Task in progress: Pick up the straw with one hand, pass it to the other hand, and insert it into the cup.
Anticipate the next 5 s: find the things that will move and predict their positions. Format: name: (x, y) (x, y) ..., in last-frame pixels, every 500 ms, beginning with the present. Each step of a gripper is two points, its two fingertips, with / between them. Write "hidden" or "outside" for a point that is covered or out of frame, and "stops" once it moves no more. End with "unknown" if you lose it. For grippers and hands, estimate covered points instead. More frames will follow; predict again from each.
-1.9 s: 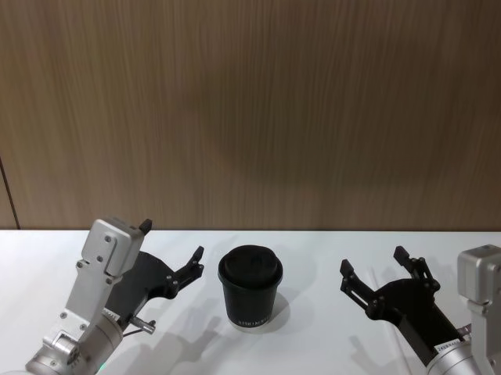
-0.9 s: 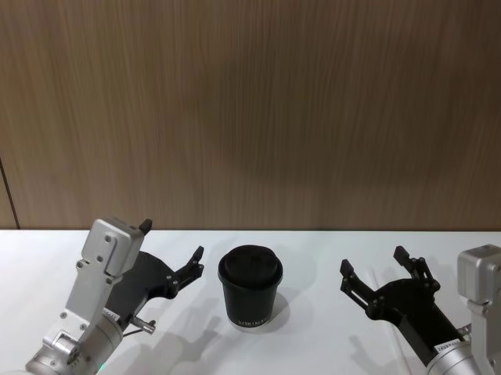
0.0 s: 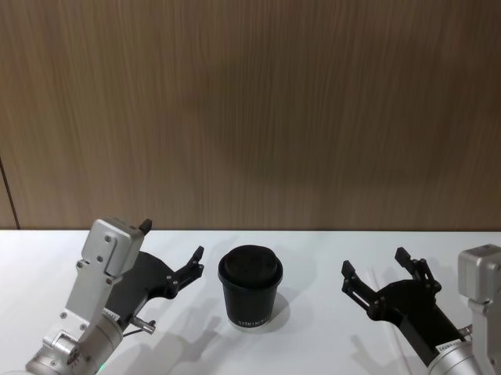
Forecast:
robot's right gripper: (348, 264)/(400, 251) (358, 270)/(409, 257) (363, 284)/(413, 268) (365, 298)/(414, 286) (367, 309)/(417, 299) (370, 323)/(420, 312) (375, 326)/(425, 318) (377, 334)/(427, 324) (375, 342)/(424, 332) (374, 344)/(423, 336) (374, 346)/(423, 339)

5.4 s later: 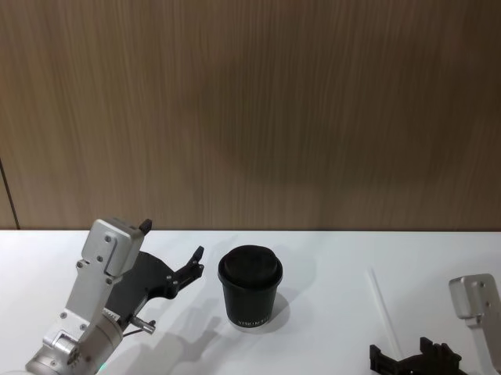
white straw: (390, 322) (390, 322) (390, 322) (390, 322) (390, 322) (390, 322) (390, 322) (384, 322) (380, 321) (385, 313) (392, 287)
robot's right gripper: (374, 349)/(423, 340) (375, 355)/(422, 345) (381, 356)/(414, 348) (383, 356)/(411, 349) (385, 356)/(409, 351) (388, 356)/(407, 351) (390, 356)/(405, 352) (393, 356)/(403, 353) (397, 355)/(401, 354) (400, 353)/(402, 352) (409, 320)/(411, 319)

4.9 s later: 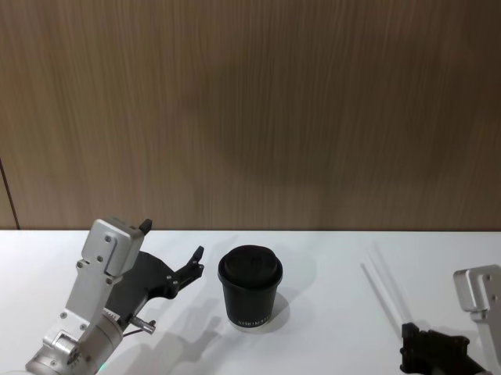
white straw: (391, 297) (389, 251) (373, 219) (347, 198) (313, 184) (292, 176) (281, 172) (278, 171) stops
robot's left gripper: (150, 221)/(199, 249) (150, 221)/(199, 249) (150, 221)/(199, 249) (150, 221)/(199, 249) (150, 221)/(199, 249) (150, 221)/(199, 249) (150, 221)/(199, 249) (153, 218)/(202, 245) (160, 211)/(208, 235) (174, 205)/(216, 221) (191, 187)/(223, 193)
robot's right gripper: (407, 328)/(409, 327) (412, 288)/(414, 287) (401, 258)/(403, 257) (381, 238)/(382, 237) (352, 227)/(354, 225) (332, 220)/(334, 218) (324, 216)/(326, 215) stops

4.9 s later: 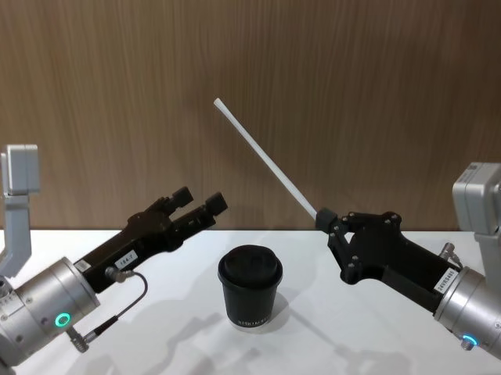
robot's left gripper: (188, 190)/(222, 198) (207, 170)/(234, 169) (225, 163)/(251, 158) (240, 161)/(267, 155) (251, 161)/(278, 155) (256, 159)/(283, 154) (260, 159)/(287, 152) (262, 157)/(288, 151) (268, 155)/(283, 151) (271, 155)/(275, 154) (271, 156)/(273, 155)

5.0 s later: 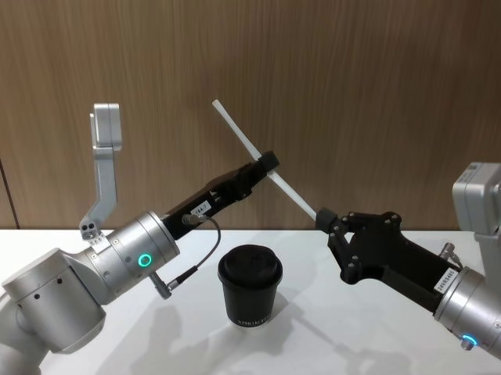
white straw: (271, 172) (271, 172) (270, 173) (266, 177) (257, 184) (246, 188) (233, 186) (229, 187) (226, 189) (228, 194) (228, 192)
robot's left gripper: (271, 156)/(273, 155) (270, 156)/(271, 156) (271, 156)/(272, 156) (270, 161)/(271, 161) (265, 172)/(266, 173) (250, 173)/(251, 173) (239, 173)/(240, 173) (235, 174)/(236, 175) (232, 176)/(234, 177) (235, 183)/(237, 183) (235, 182)/(237, 183)
robot's right gripper: (321, 215)/(322, 213) (319, 215)/(323, 212) (306, 222)/(328, 201) (297, 232)/(338, 194) stops

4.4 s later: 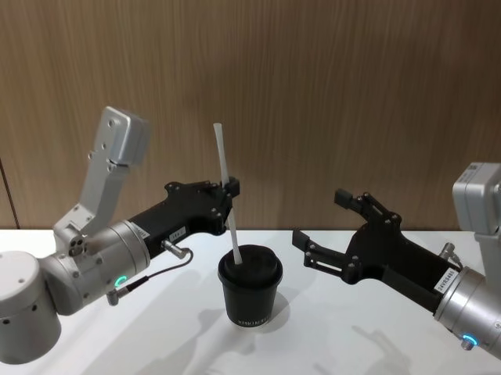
white straw: (228, 194) (228, 193) (228, 191) (227, 191) (225, 191) (224, 191) (227, 214) (229, 238) (230, 253) stops
robot's left gripper: (234, 181)/(236, 182) (235, 183)/(237, 184) (234, 179)/(236, 180) (234, 178)/(235, 179) (232, 179)/(233, 180) (230, 178)/(232, 179) (231, 182)/(233, 183) (231, 183)/(237, 186) (225, 178)/(250, 192) (217, 174)/(258, 198) (212, 171)/(254, 197)
robot's right gripper: (297, 233)/(339, 193) (297, 233)/(339, 193) (297, 233)/(339, 193) (297, 233)/(339, 193) (297, 233)/(339, 193) (297, 233)/(339, 193) (297, 233)/(339, 193) (297, 233)/(339, 193) (297, 233)/(339, 193) (297, 231)/(339, 192) (300, 208)/(344, 175)

